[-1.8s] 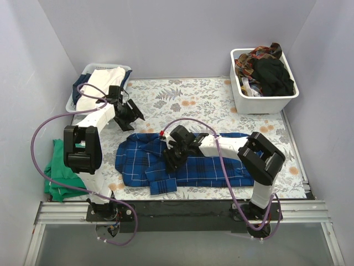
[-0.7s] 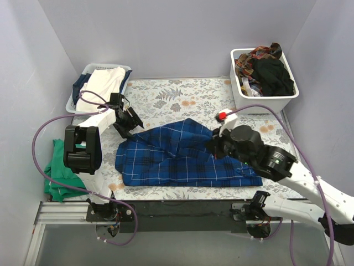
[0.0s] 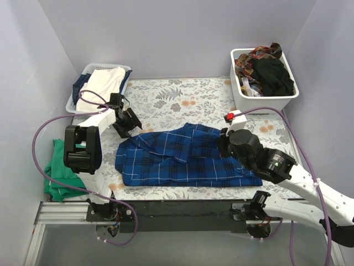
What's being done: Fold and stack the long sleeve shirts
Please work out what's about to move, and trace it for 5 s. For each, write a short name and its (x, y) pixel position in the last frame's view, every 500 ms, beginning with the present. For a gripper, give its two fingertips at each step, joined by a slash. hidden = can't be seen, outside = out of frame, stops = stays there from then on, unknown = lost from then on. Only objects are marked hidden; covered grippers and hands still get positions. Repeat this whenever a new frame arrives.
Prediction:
robot's left gripper: (131, 136)/(141, 129) (130, 139)/(141, 132) (129, 135)/(139, 127) (130, 138)/(140, 130) (129, 140)/(140, 132) (146, 142)/(157, 133) (155, 136)/(164, 126) (153, 135)/(157, 130) (148, 136)/(153, 131) (143, 134)/(150, 126) (147, 133)/(149, 131)
robot's right gripper: (216, 141)/(216, 141) (211, 132)/(211, 132) (211, 106)/(211, 106) (203, 90)/(203, 90) (197, 77)/(212, 76) (209, 106)/(225, 105) (216, 124)/(232, 123) (217, 131)/(233, 130) (224, 139)/(238, 141) (224, 142)/(238, 143) (224, 144)/(238, 145)

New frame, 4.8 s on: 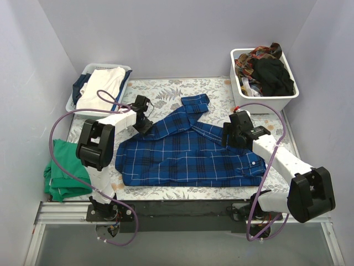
robot's left gripper: (147, 133)/(149, 131) (146, 134)/(151, 129) (139, 139)/(147, 132) (145, 139)/(152, 132) (146, 139)/(149, 136) (146, 139)/(147, 138) (146, 139)/(147, 138) (144, 140)/(145, 139) (136, 132)/(137, 131) (132, 145)/(132, 144) (129, 149)/(135, 143)
robot's right gripper: (224, 143)/(238, 145) (225, 145)/(239, 147) (224, 147)/(238, 149) (224, 148)/(237, 149) (227, 147)/(241, 150) (233, 148)/(246, 152) (237, 148)/(241, 149) (244, 145)/(244, 145) (251, 135)/(251, 135) (254, 144)/(254, 144) (250, 143)/(258, 148)

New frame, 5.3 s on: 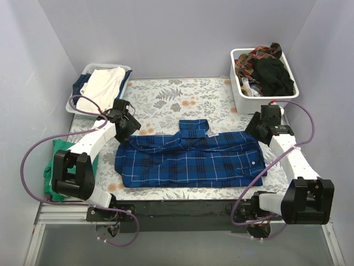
blue plaid long sleeve shirt: (190, 158) (190, 158) (190, 158) (190, 158) (190, 158) (189, 154) (189, 150) (190, 153) (190, 157) stops
robot's left gripper: (127, 139)/(137, 129) (130, 135)/(141, 125) (130, 136)/(141, 126) (130, 137)/(141, 127) (130, 137)/(141, 127) (130, 137)/(141, 127) (137, 139)/(146, 133) (140, 144)/(148, 139) (141, 142)/(147, 138) (141, 140)/(147, 136) (140, 137)/(146, 133)
robot's right gripper: (247, 131)/(257, 137) (206, 125)/(216, 127) (197, 132)/(205, 133) (198, 135)/(206, 136) (197, 136)/(205, 136) (200, 130)/(200, 130) (194, 76)/(194, 76) (200, 109)/(200, 109) (219, 132)/(219, 132) (231, 149)/(231, 149) (224, 143)/(224, 143)

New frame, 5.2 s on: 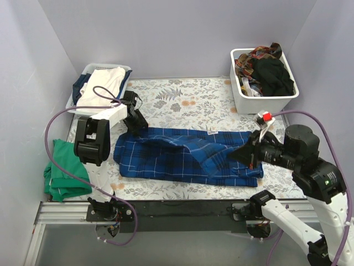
blue plaid long sleeve shirt: (187, 156) (186, 157) (182, 160) (177, 158) (176, 159) (177, 158) (178, 153) (180, 148) stops
robot's left gripper: (140, 135)/(146, 130) (141, 129)/(148, 125) (137, 127)/(143, 122) (128, 130)/(133, 126) (127, 131)/(134, 126) (133, 132)/(141, 128) (134, 130)/(142, 126) (132, 123)/(142, 118) (133, 136)/(143, 129) (138, 136)/(143, 132) (136, 132)/(137, 132)
robot's right gripper: (227, 152)/(227, 152) (233, 185)/(234, 185) (236, 169)/(251, 168) (218, 138)/(232, 139) (215, 130)/(228, 130) (218, 140)/(229, 140) (218, 126)/(229, 126) (220, 118)/(231, 118) (218, 118)/(230, 118) (215, 120)/(227, 120) (219, 125)/(231, 126)

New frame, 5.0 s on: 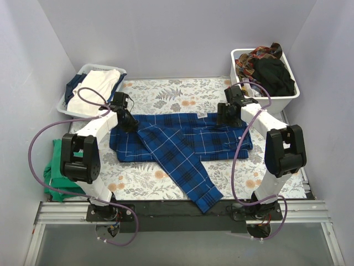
blue plaid long sleeve shirt: (180, 146) (176, 147) (176, 147) (175, 148) (176, 152) stops
robot's left gripper: (136, 131)/(136, 130) (129, 130)/(130, 129) (129, 141)/(130, 141) (130, 144)/(131, 144) (129, 148)/(130, 147) (121, 130)/(133, 122) (128, 132)/(139, 125) (125, 133)/(136, 126) (125, 132)/(137, 125) (123, 126)/(136, 118) (124, 133)/(136, 125)
robot's right gripper: (219, 126)/(231, 126) (221, 126)/(233, 127) (221, 125)/(232, 127) (222, 126)/(230, 127) (227, 135)/(235, 137) (226, 114)/(236, 116) (213, 122)/(223, 122) (217, 129)/(226, 129) (225, 126)/(235, 127) (209, 139)/(220, 135) (190, 185)/(196, 175)

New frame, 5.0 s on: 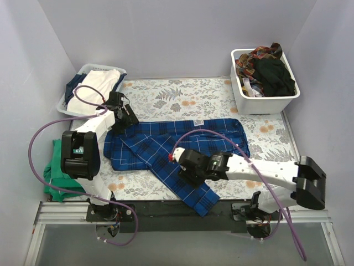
blue plaid long sleeve shirt: (176, 152) (176, 152) (176, 152) (176, 152) (176, 151) (176, 149) (176, 146) stops
robot's left gripper: (124, 132)/(136, 125) (125, 135)/(137, 127) (125, 138)/(137, 129) (125, 140)/(137, 132) (124, 142)/(136, 133) (124, 143)/(136, 135) stops
robot's right gripper: (191, 184)/(197, 173) (177, 198)/(182, 187) (172, 198)/(177, 187) (180, 198)/(183, 193) (179, 190)/(179, 190) (178, 174)/(178, 174) (184, 167)/(184, 167) (176, 165)/(176, 165) (162, 157)/(162, 157) (159, 157)/(159, 157) (175, 140)/(175, 140)

